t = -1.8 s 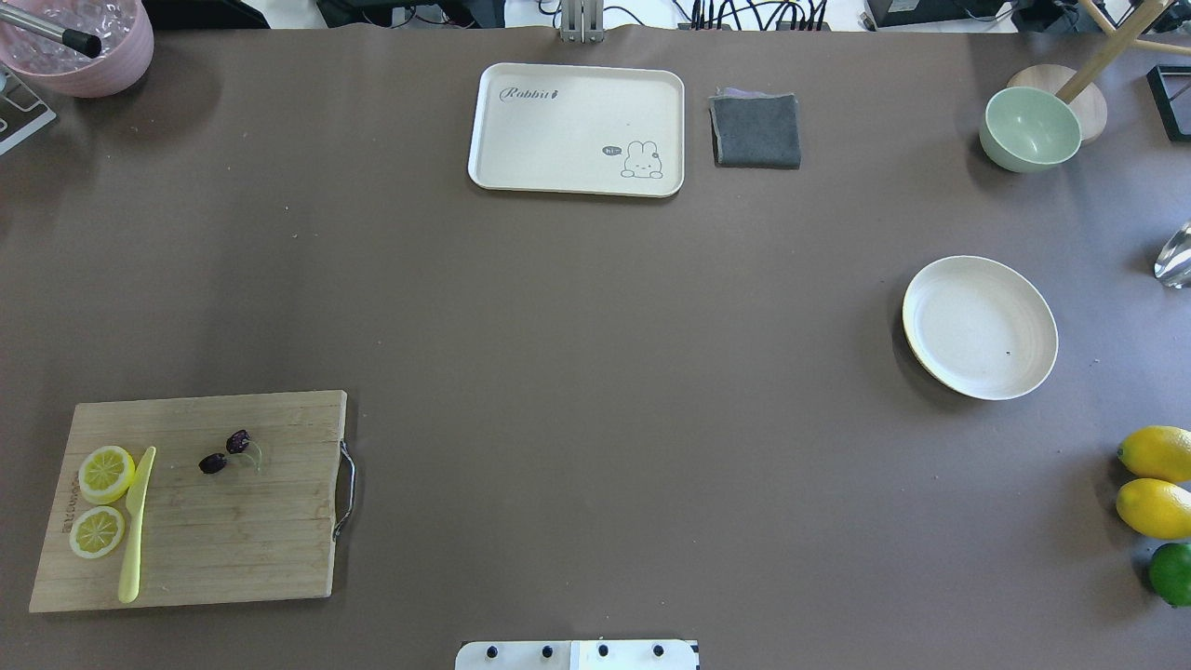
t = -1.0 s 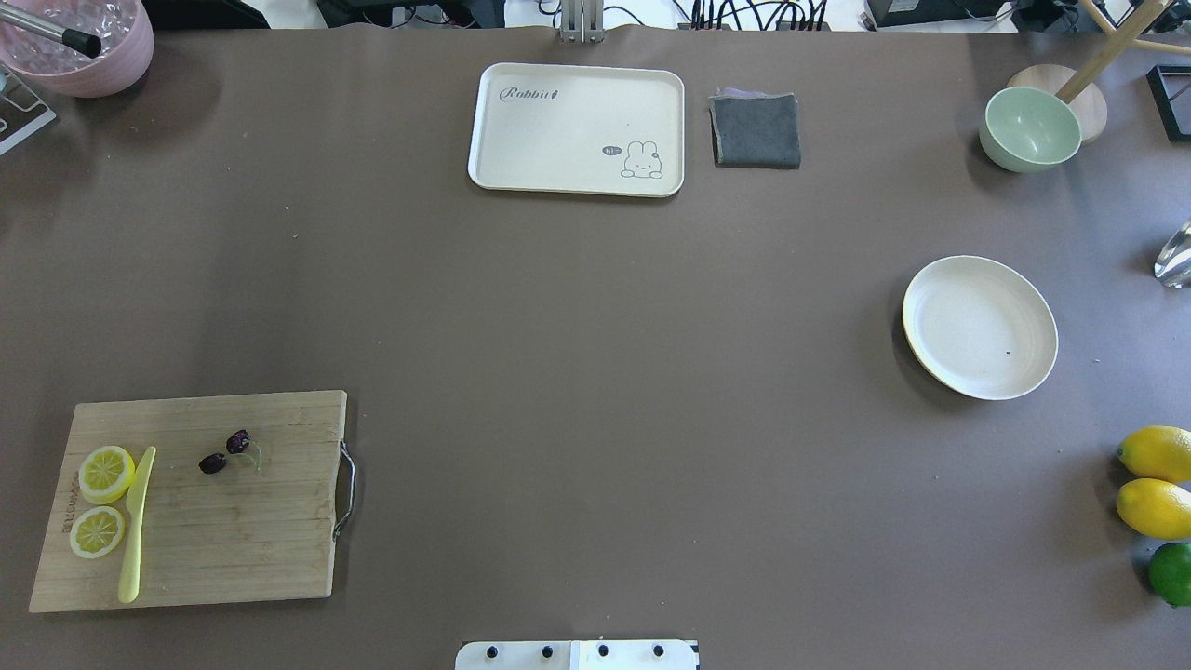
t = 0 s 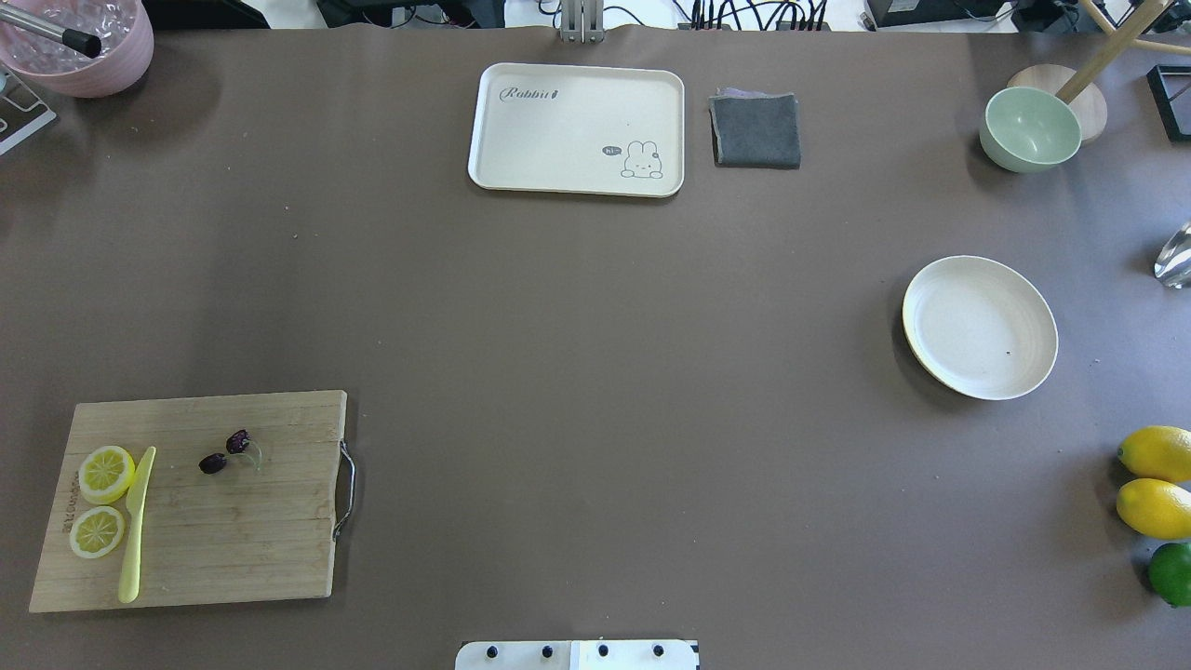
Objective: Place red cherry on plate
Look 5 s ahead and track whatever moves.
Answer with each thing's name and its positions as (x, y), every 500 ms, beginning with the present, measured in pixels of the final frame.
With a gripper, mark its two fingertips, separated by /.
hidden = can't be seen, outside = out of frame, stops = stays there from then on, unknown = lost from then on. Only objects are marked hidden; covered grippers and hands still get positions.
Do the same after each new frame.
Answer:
round white plate: (981, 328) (981, 328) (981, 328) (981, 328) (981, 328) (981, 328) (981, 328) (981, 328) (976, 329) (961, 328) (930, 307)
robot's right gripper: outside outside outside outside outside (1138, 251)/outside (1065, 283)/(1121, 272) (1019, 312)/(1074, 304) (1010, 322)/(1055, 316) (1017, 320)/(1023, 319) (1001, 293)/(1004, 293)

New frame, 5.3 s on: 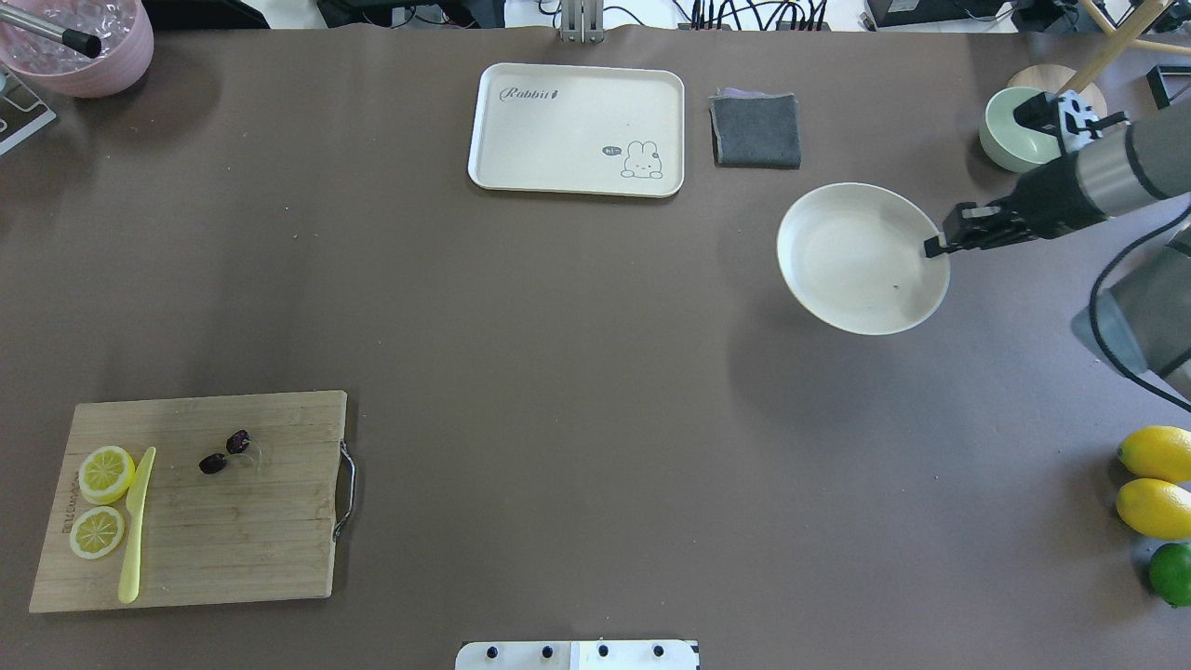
round white plate: (863, 259) (675, 286) (621, 314) (581, 342) (558, 357) stops
robot's left gripper: outside outside outside outside outside outside (11, 280)/(68, 292) (111, 353)/(169, 380) (177, 414)/(231, 446) (192, 439)/(240, 470) (197, 446)/(231, 468)
robot's right gripper: (929, 253)/(931, 253) (740, 278)/(743, 279) (655, 329)/(658, 329) (631, 347)/(634, 347) (617, 343)/(650, 346) (643, 288)/(705, 299) (737, 233)/(797, 243) (787, 218)/(846, 225) (800, 221)/(859, 228) (807, 224)/(867, 232) (810, 226)/(869, 233)

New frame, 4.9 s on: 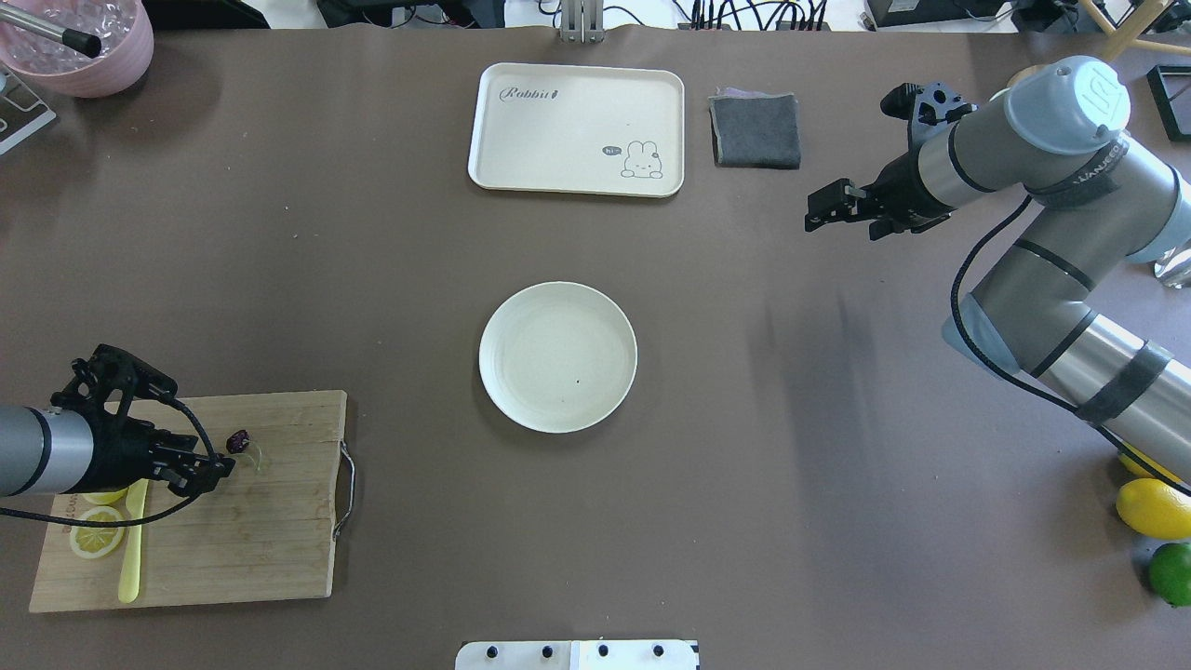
pair of dark red cherries: (227, 452) (227, 448) (226, 440) (246, 415) (337, 352) (499, 332) (563, 346) (562, 361) stops
robot's left gripper: (197, 446)/(232, 468) (209, 453)/(224, 463) (218, 454)/(223, 457) (220, 427)/(225, 429) (337, 349)/(342, 351) (498, 330)/(503, 331) (553, 352)/(558, 353) (536, 349)/(575, 359) (438, 292)/(503, 305) (255, 203)/(323, 208) (135, 182)/(207, 185)
robot's right gripper: (809, 225)/(868, 233) (813, 228)/(873, 235) (815, 225)/(875, 233) (816, 222)/(876, 230) (818, 219)/(877, 228) (823, 222)/(882, 231) (826, 224)/(885, 233) (826, 225)/(885, 234) (864, 209)/(925, 216) (1002, 197)/(1068, 192) (1159, 204)/outside

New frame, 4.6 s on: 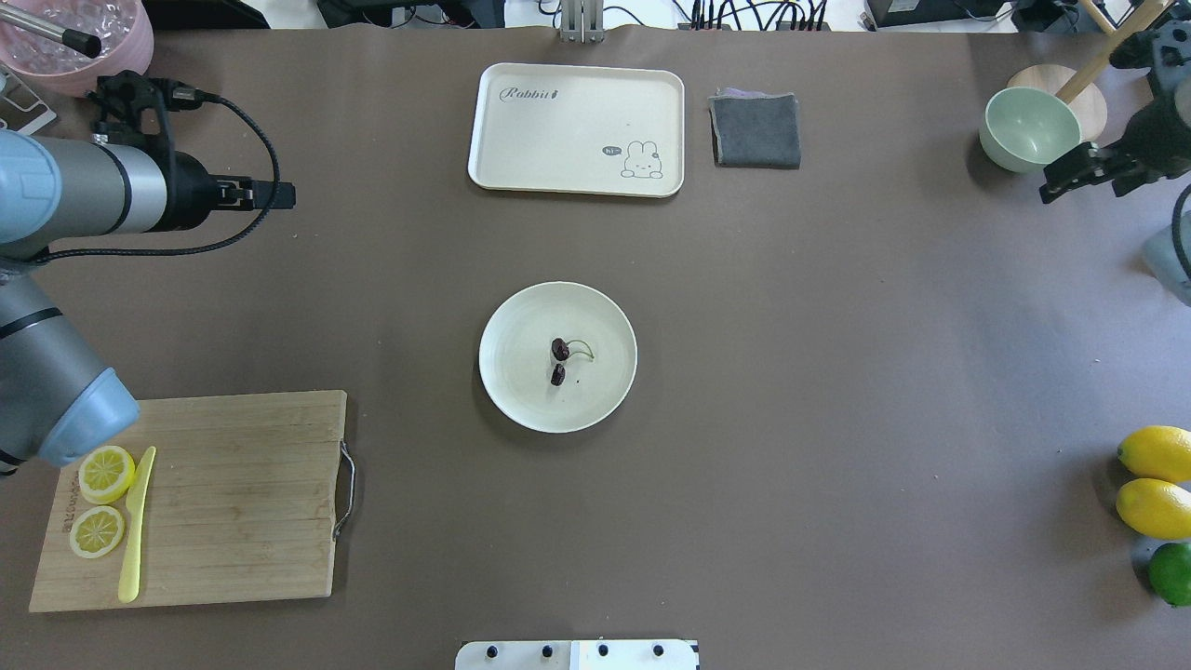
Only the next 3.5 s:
robot's left gripper: (219, 193)/(289, 197) (77, 175)/(152, 180) outside outside stops
robot's right gripper: (1049, 197)/(1117, 190) outside outside outside outside outside outside outside

